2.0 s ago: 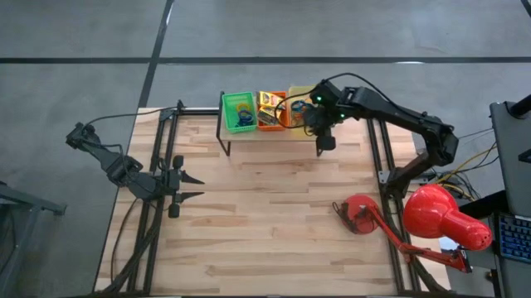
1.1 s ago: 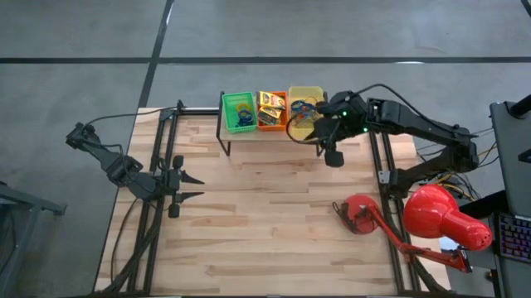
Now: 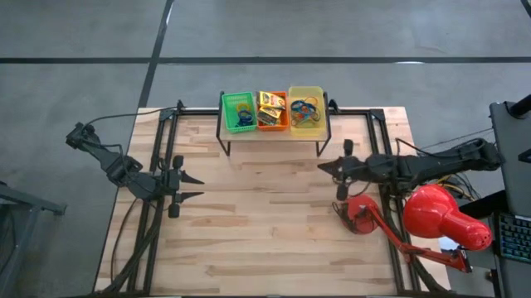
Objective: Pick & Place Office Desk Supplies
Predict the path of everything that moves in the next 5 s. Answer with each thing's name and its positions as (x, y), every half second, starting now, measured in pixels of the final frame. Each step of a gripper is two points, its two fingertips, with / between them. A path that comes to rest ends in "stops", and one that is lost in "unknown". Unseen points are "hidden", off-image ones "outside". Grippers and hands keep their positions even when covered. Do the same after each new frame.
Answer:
robot's left gripper: (205, 183)/(204, 192) (205, 183)/(204, 192) (205, 183)/(204, 192) (205, 183)/(204, 192) (205, 183)/(204, 192) (205, 184)/(205, 193) (204, 191)/(202, 200) (201, 201)/(198, 209) stops
robot's right gripper: (316, 167)/(316, 167) (330, 168)/(330, 168) stops

